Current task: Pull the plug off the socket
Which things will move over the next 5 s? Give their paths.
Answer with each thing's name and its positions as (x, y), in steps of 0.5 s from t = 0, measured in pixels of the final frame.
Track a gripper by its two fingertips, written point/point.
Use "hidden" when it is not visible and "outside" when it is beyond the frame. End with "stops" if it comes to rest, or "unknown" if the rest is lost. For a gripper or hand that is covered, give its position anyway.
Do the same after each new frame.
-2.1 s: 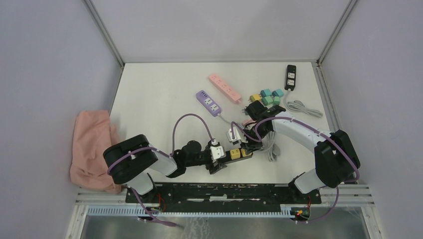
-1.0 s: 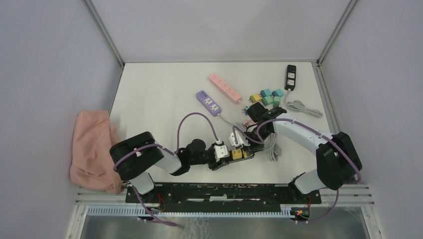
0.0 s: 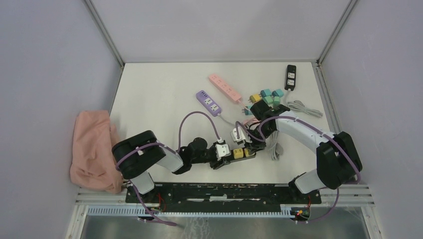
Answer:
yellow cube plug: (248, 152) (249, 150) (250, 149) (251, 148) (249, 150) (249, 151) (251, 149) (250, 146) (253, 145) (254, 125) (256, 108)
robot's right gripper: (248, 153)/(246, 149) (250, 154)/(247, 150) (252, 151)/(250, 147) (253, 149)/(251, 145) (248, 152)/(246, 148) (249, 153)/(247, 149) (251, 150)/(249, 146) (249, 147)/(248, 143) (251, 145)/(249, 141) (249, 123)/(251, 120) (255, 98)/(260, 98)

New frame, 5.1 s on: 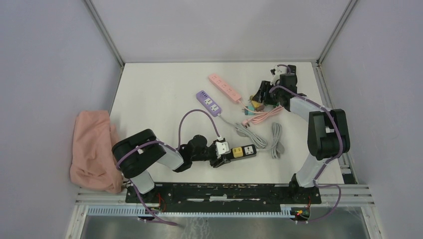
yellow cube plug: (256, 104) (249, 103) (245, 102) stops
robot's right gripper: (253, 98)/(262, 99) (258, 100)/(264, 94) (250, 141)/(245, 125) (242, 156)/(236, 142) (238, 155)/(234, 148) (236, 154)/(234, 149) (236, 153)/(234, 148) (236, 153)/(234, 148) (236, 151)/(235, 147) (238, 153)/(236, 148) (238, 147)/(237, 142)

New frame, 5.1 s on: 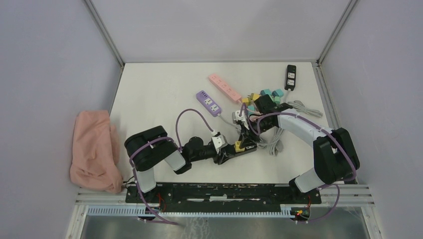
yellow cube plug: (239, 146) (235, 150) (249, 120) (249, 110) (243, 113) (241, 117) stops
robot's left gripper: (232, 146)/(235, 156) (230, 149)/(234, 158) (230, 149)/(234, 158) (230, 143)/(236, 157) (227, 137)/(234, 152) (223, 135)/(231, 149) (220, 130)/(230, 145) (214, 125)/(226, 138) (202, 116)/(215, 124) (196, 110)/(208, 114) (193, 96)/(205, 102)
robot's right gripper: (240, 146)/(239, 142) (234, 152)/(233, 147) (248, 120)/(250, 116) (249, 108)/(252, 108) (240, 109)/(244, 109) (240, 111)/(246, 110) (246, 107)/(251, 105) (254, 104)/(259, 101) (261, 100)/(267, 95) (267, 101)/(274, 94) (276, 92)/(289, 78)

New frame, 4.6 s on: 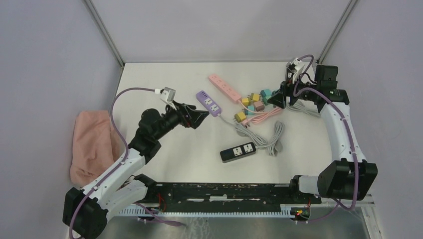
robot's left gripper: (196, 107)/(208, 112) (191, 94)/(204, 100) (180, 89)/(195, 97) (174, 90)/(191, 99) (173, 91)/(190, 100) stops
robot's right gripper: (268, 100)/(276, 93) (279, 89)/(294, 73) (284, 78)/(303, 66) (286, 72)/(307, 65) (288, 73)/(309, 66) (288, 75)/(310, 68) (288, 77)/(310, 69) (287, 79)/(309, 70) stops

